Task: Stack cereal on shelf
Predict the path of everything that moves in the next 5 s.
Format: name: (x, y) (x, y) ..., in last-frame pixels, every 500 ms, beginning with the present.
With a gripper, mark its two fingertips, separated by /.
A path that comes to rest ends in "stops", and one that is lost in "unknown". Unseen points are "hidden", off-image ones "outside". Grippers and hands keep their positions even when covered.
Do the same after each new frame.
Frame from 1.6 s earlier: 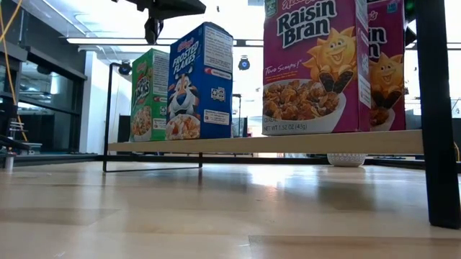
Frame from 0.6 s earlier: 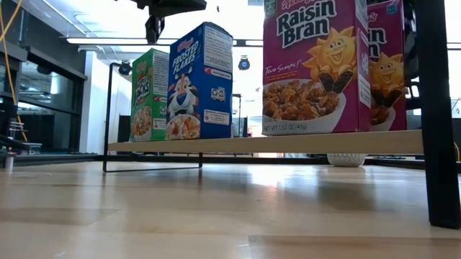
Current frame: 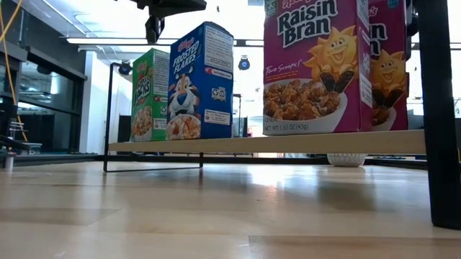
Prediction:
wooden shelf with black frame: (281, 131) (281, 131) (281, 131) (281, 131) (279, 131) (271, 132) (267, 132) (262, 132) (258, 133) stops
purple Raisin Bran box: (318, 64) (318, 64) (318, 64) (318, 64) (316, 64) (308, 65) (303, 66) (298, 67) (291, 68) stops
purple Raisin Bran box: (373, 65) (373, 66) (373, 67) (373, 67) (370, 67) (356, 70) (347, 71) (338, 73) (330, 74) stops
blue Frosted Flakes box: (201, 83) (201, 83) (201, 83) (201, 83) (200, 84) (196, 85) (193, 85) (191, 86) (188, 87) stops
green Apple Jacks box: (153, 96) (153, 96) (153, 96) (153, 96) (153, 97) (150, 97) (148, 98) (146, 98) stops
right gripper: (349, 29)/(393, 35) outside outside outside (419, 31)/(425, 35) (389, 33)/(393, 38) (379, 43)/(384, 48) (367, 45)/(372, 50) (385, 46)/(390, 51) outside outside

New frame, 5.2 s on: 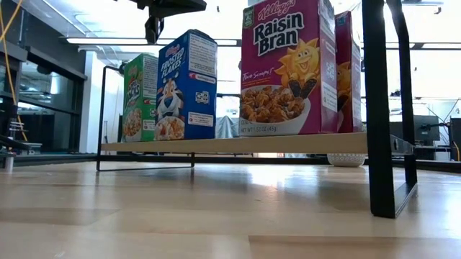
green Apple Jacks box: hidden hidden hidden hidden hidden hidden hidden hidden (229, 26) (220, 45) (208, 68)
right gripper: outside outside outside outside outside outside outside outside (232, 7)/(252, 16) (220, 22)/(242, 30) (206, 40)/(230, 48)

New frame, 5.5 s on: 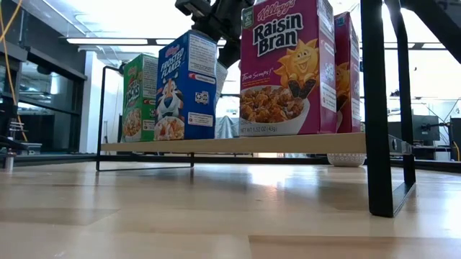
right gripper: (191, 58)/(218, 66) (193, 52)/(216, 63) (195, 47)/(215, 59) (218, 66)/(228, 73) (222, 87)/(227, 89) (206, 85)/(211, 88) (215, 78)/(220, 81) (263, 52)/(267, 54) outside outside outside

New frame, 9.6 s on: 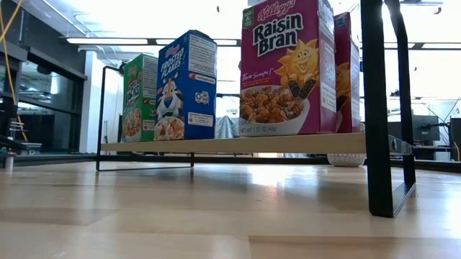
blue Frosted Flakes box: hidden hidden hidden (256, 11) (245, 51) (236, 70) (231, 92) stops
right gripper: outside outside outside outside (249, 20)/(269, 29) (238, 29)/(260, 37) (236, 55)/(258, 61) (235, 53)/(259, 59) (234, 49)/(265, 56) (235, 32)/(277, 40) outside

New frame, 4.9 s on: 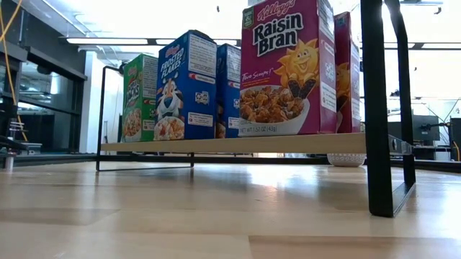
left gripper: outside outside outside outside outside (128, 0)/(125, 1) (120, 7)/(119, 11) (121, 46)/(120, 50) (120, 74)/(119, 78) (120, 78)/(118, 83) (120, 78)/(118, 83)

